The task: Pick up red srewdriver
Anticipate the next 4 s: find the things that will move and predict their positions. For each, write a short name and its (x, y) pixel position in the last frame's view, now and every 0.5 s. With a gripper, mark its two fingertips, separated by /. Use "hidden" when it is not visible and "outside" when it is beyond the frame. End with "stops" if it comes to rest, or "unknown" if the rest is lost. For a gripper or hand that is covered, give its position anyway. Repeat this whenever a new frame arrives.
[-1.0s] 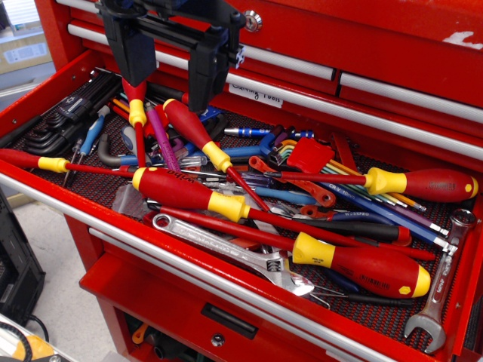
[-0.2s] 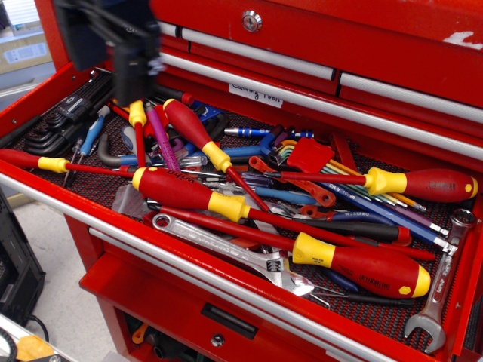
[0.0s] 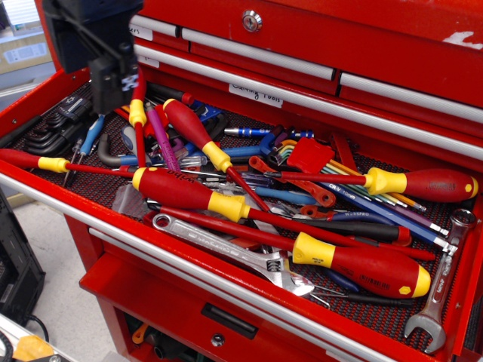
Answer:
small red and yellow screwdriver: (51, 164) (51, 164) (51, 164) (51, 164) (51, 164) (51, 162) (51, 159) (37, 123) (17, 77)
black robot gripper: (75, 72)/(107, 113) (68, 94)/(82, 136) (53, 115)/(60, 157) (57, 130)/(62, 170) (60, 145)/(63, 184) (68, 162)/(74, 187) (67, 168)/(71, 183) (51, 128)/(54, 143) (36, 83)/(37, 98)

